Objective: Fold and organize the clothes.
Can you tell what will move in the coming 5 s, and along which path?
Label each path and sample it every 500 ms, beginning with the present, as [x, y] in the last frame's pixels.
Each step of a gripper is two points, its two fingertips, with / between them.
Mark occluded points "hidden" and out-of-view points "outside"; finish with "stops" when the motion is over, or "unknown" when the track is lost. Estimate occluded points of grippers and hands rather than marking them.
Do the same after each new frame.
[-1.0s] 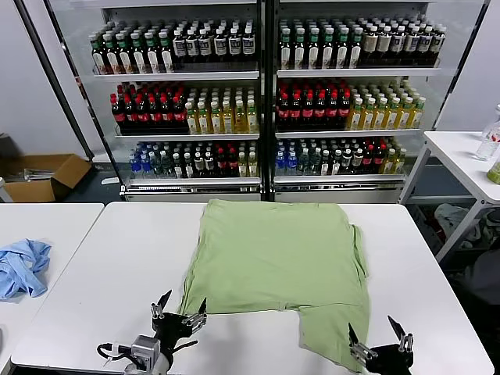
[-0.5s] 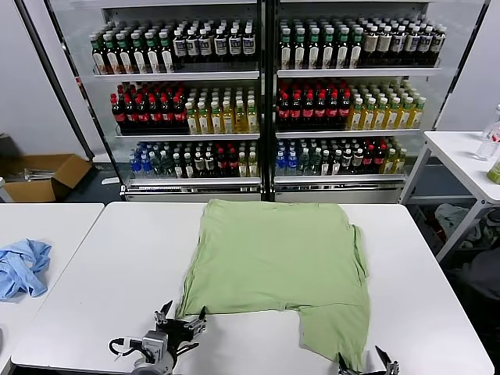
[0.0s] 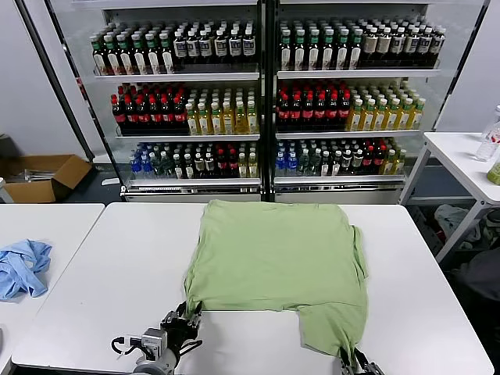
green t-shirt: [280, 264] [280, 262] [280, 255] [279, 243] [279, 242] [279, 241] [279, 241] [279, 241] [282, 247] [280, 261] [275, 277]
robot's left gripper: [189, 305]/[202, 307] [196, 290]/[198, 290] [197, 269]/[199, 269] [199, 252]/[201, 252] [206, 241]/[210, 242] [193, 247]/[214, 250] [195, 256]/[216, 258] [205, 258]/[210, 259] [204, 261]/[206, 261] [194, 294]/[196, 294] [169, 318]/[179, 319]
robot's right gripper: [350, 357]/[342, 358] [354, 322]/[352, 322] [360, 272]/[358, 272] [354, 241]/[352, 241] [343, 238]/[338, 239] [365, 252]/[342, 257] [370, 275]/[347, 278] [359, 279]/[354, 280] [364, 288]/[362, 288] [368, 317]/[366, 317] [376, 310]/[359, 316]

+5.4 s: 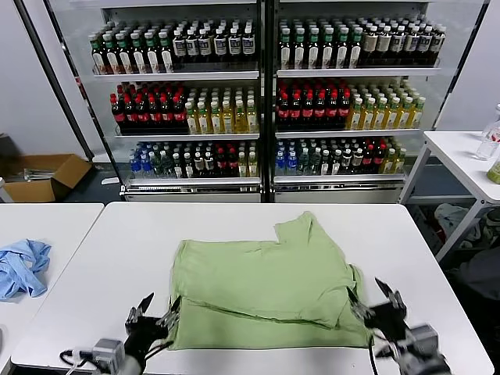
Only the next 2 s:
robot's left gripper: [155, 292]/[181, 294] [168, 255]/[197, 257] [173, 236]/[199, 236] [181, 242]/[196, 242] [188, 247]/[195, 246]
robot's right gripper: [368, 268]/[337, 276] [337, 225]/[310, 230] [325, 216]/[300, 221] [318, 223]/[306, 224] [310, 220]/[309, 220]

